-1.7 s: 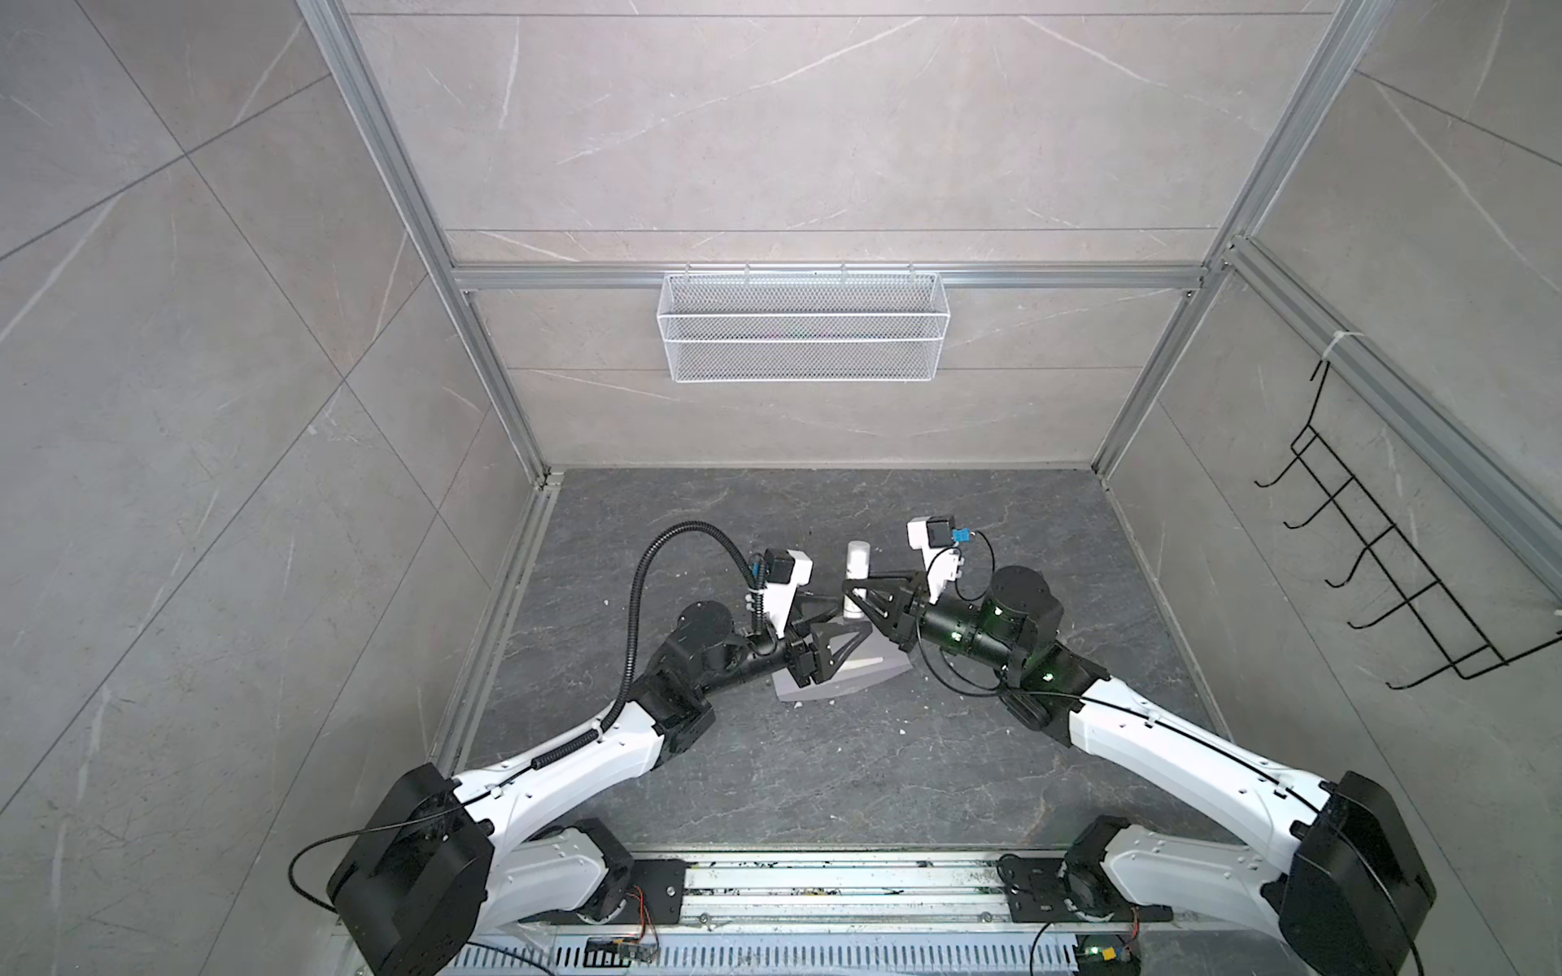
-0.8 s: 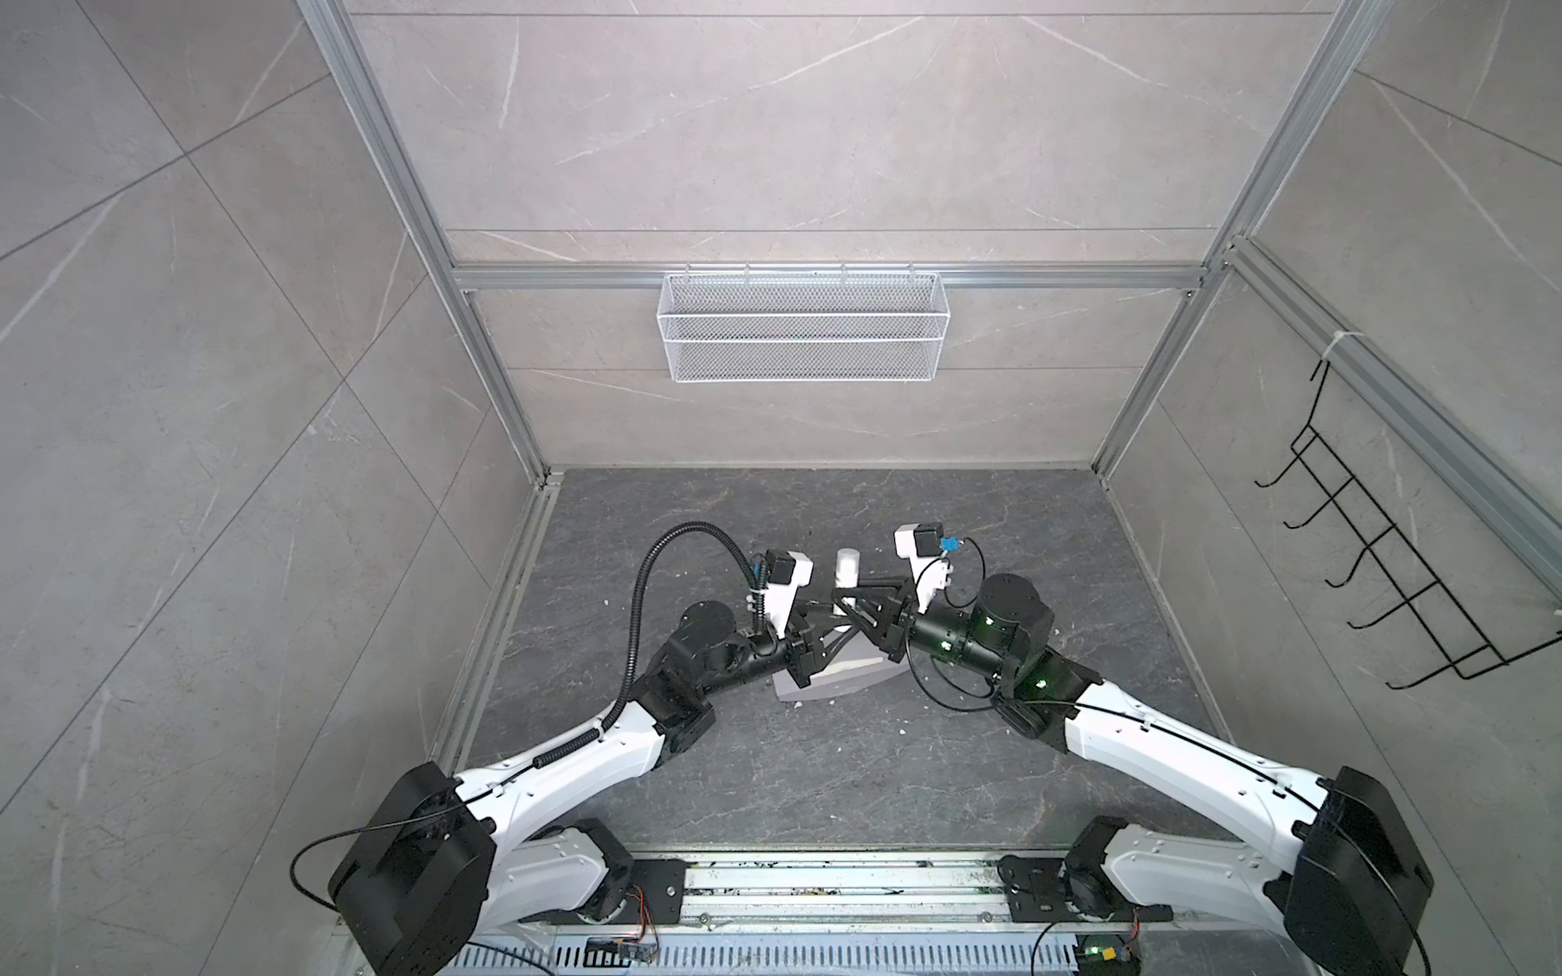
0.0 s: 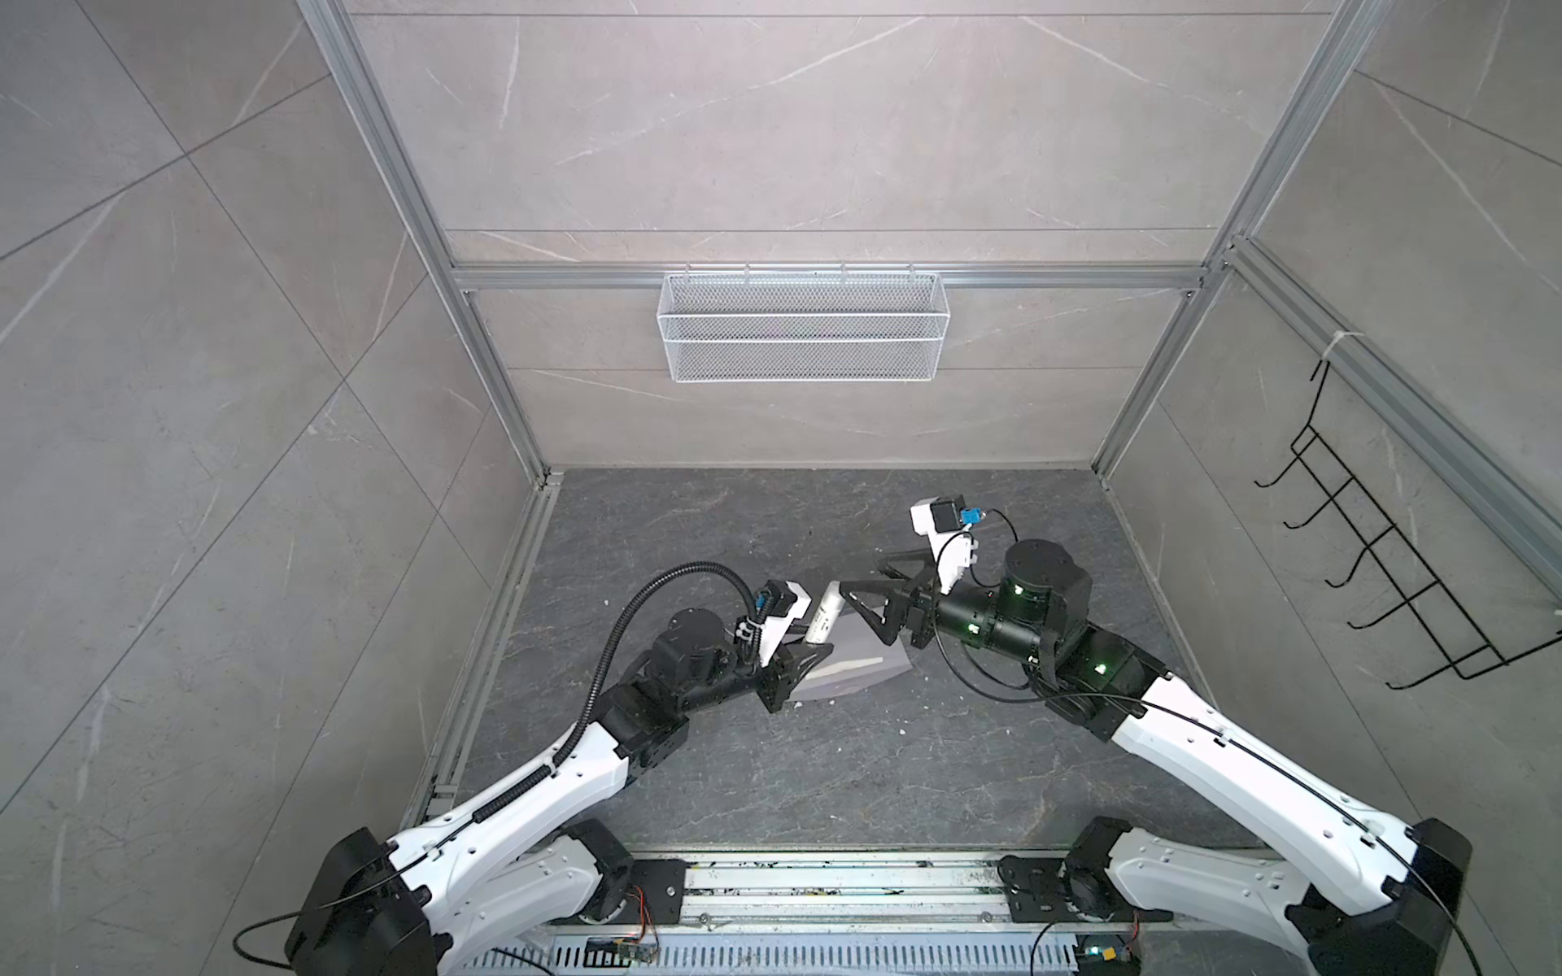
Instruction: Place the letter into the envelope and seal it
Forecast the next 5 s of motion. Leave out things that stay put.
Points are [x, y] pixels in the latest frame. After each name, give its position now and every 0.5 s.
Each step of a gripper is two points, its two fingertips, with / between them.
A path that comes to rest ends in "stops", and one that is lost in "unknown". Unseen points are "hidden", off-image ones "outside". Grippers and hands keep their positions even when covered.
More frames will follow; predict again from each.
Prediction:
clear glue cap: [832, 590] [836, 606] [837, 613] [836, 615] [835, 617] [835, 617] [835, 619] [839, 624] stops
right gripper: [842, 590]/[876, 569] [837, 615]/[862, 595] [832, 626]/[852, 607] [826, 627]/[844, 609] [821, 629]/[836, 612] [820, 630]/[835, 612] [822, 630]/[837, 614] [832, 633]/[855, 615] [830, 638]/[849, 620] stops

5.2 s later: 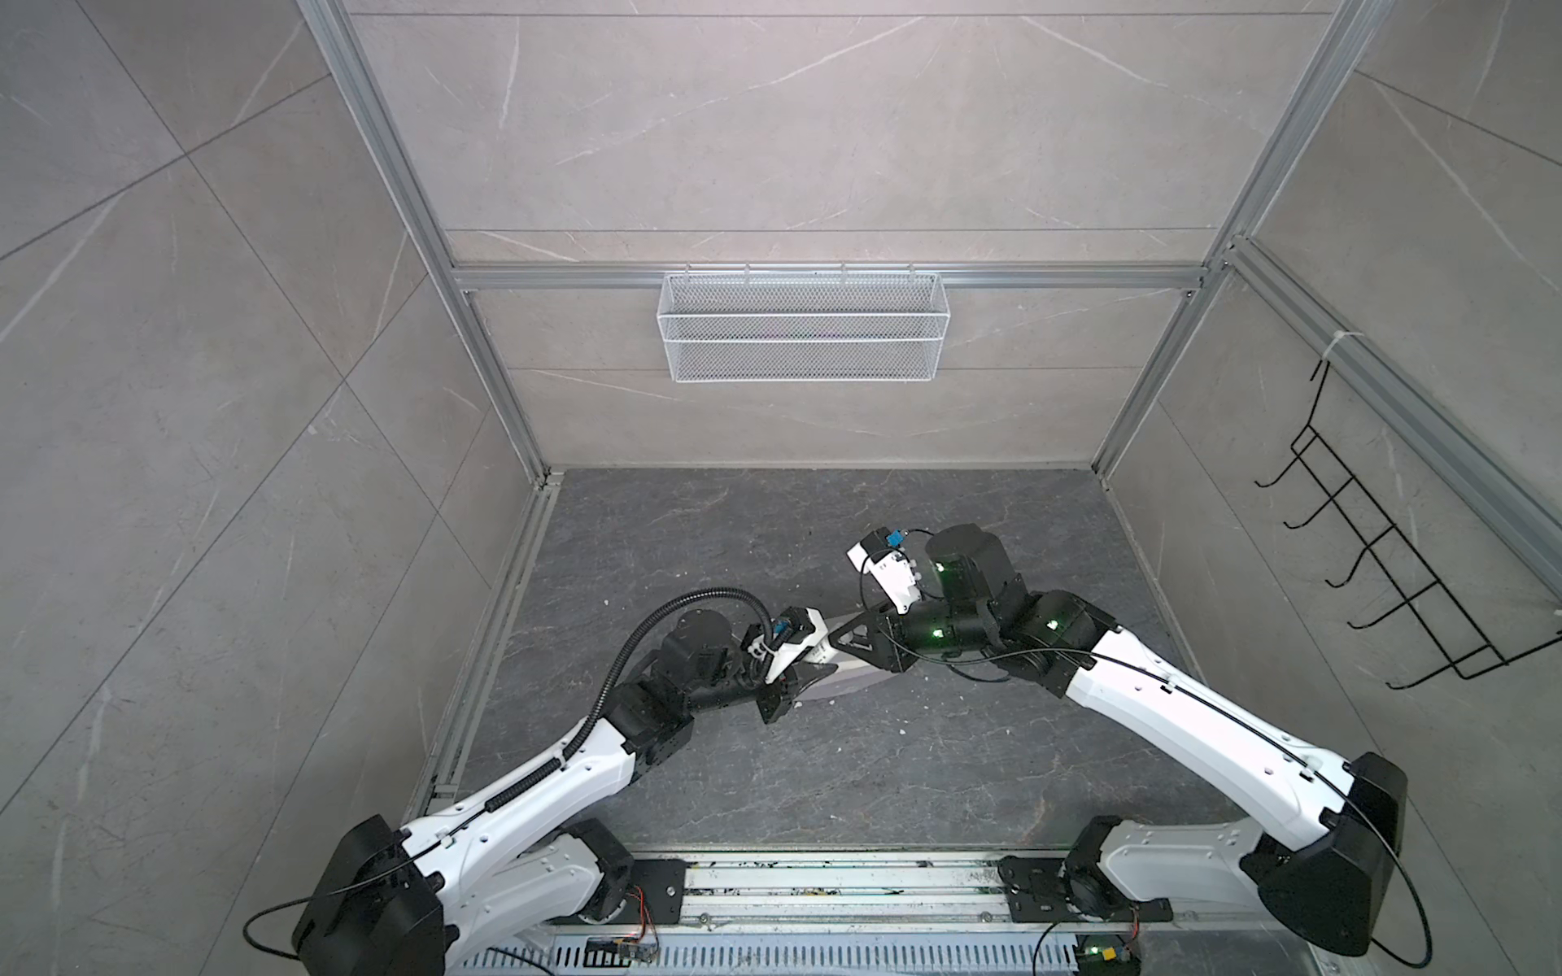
clear glue cap: [840, 634] [849, 632] [869, 617] [896, 599] hidden hidden hidden hidden hidden hidden [949, 578]
right gripper: [827, 639]/[842, 625] [842, 634]/[854, 622] [859, 617]/[872, 607] [889, 599]/[899, 591] [925, 591]/[923, 579] [939, 579]/[934, 569] [944, 578]/[937, 569] [946, 579]/[937, 570] [947, 581]/[937, 571] [950, 573]/[937, 566] [928, 536]/[944, 520]

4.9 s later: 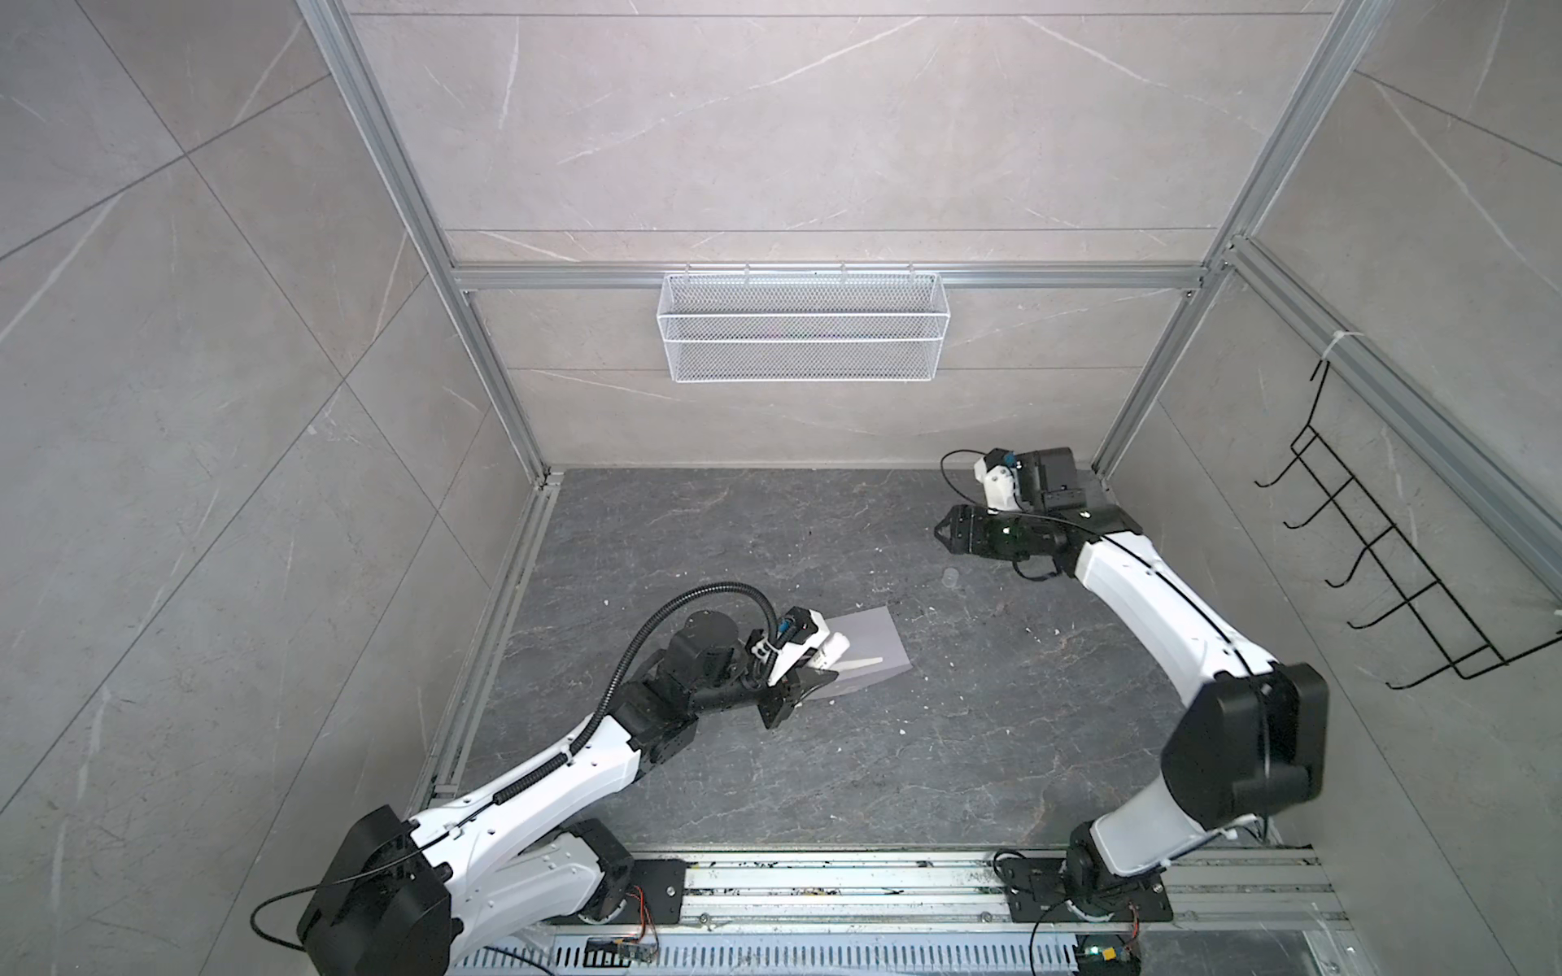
left gripper: [840, 673]/[818, 654] [840, 651]/[818, 637] [842, 642]/[820, 629] [842, 639]/[820, 625] [844, 637]/[820, 623] [850, 642]/[818, 617] [842, 659]/[820, 622] [847, 678]/[832, 642] stops
right gripper: [935, 532]/[947, 515] [903, 554]/[932, 542] [859, 598]/[888, 578] [825, 621]/[855, 599] [816, 617]/[840, 601] [819, 615]/[835, 602] [832, 625]/[849, 615] [830, 644]/[847, 632] stops

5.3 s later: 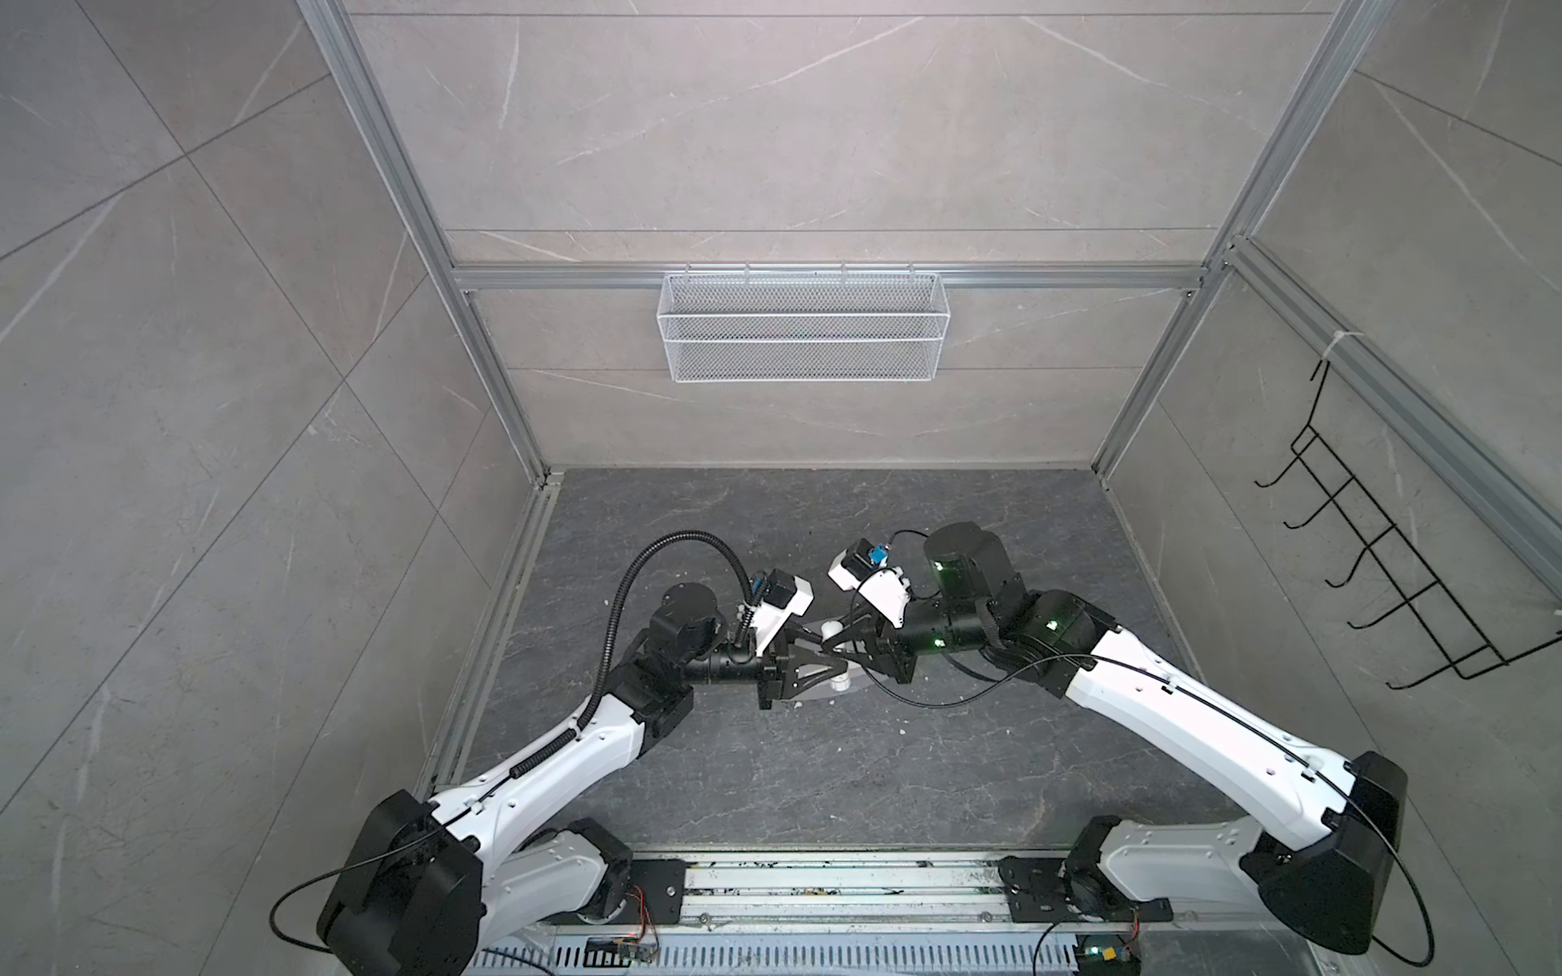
white glue stick: [835, 656] [831, 643] [825, 626] [818, 605] [811, 593] stops
left gripper: [847, 664]/[832, 642] [849, 654]/[832, 637] [843, 634]/[828, 621] [833, 611]/[823, 598] [823, 602]/[820, 585] stops
right gripper: [823, 647]/[840, 634] [819, 639]/[839, 624] [835, 625]/[866, 599] [850, 619]/[887, 589] [835, 623]/[870, 592] [814, 624]/[844, 593] [814, 617]/[835, 594] [817, 613]/[834, 595] [821, 612]/[840, 594] [825, 612]/[842, 593] [837, 610]/[869, 573]

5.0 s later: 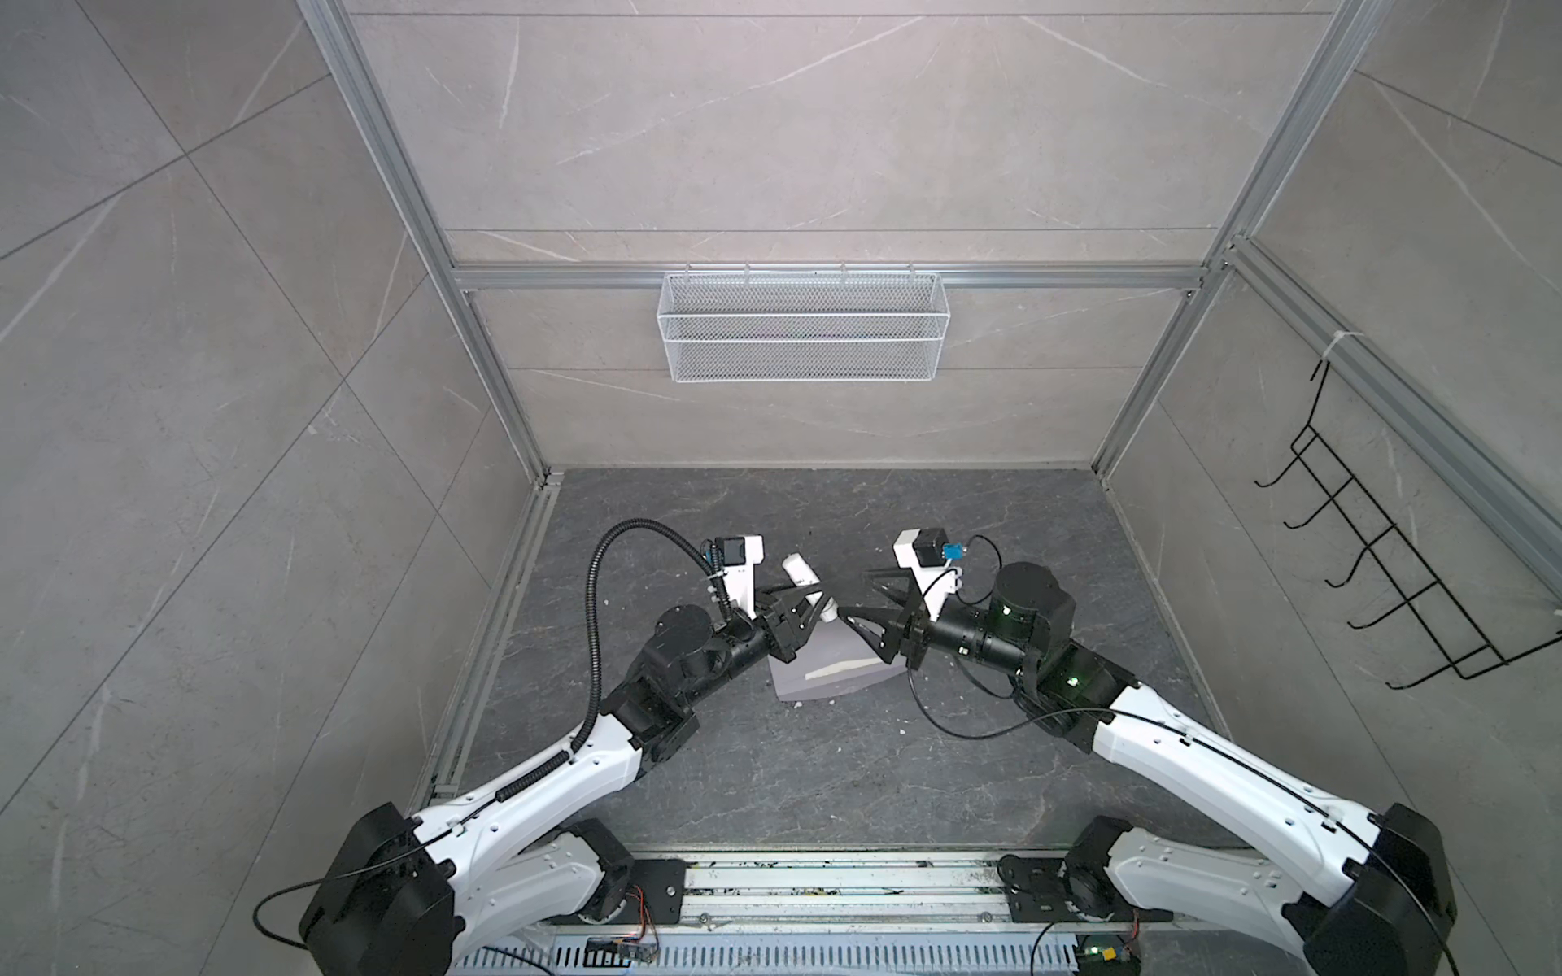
right gripper: [837, 610]/[869, 573] [821, 630]/[856, 590] [813, 626]/[844, 593] [811, 611]/[834, 590] [814, 603]/[831, 587] [821, 594]/[835, 579] [827, 587]/[841, 571] [833, 590]/[856, 569] [818, 623]/[860, 592] [818, 614]/[844, 588] [822, 610]/[844, 588]

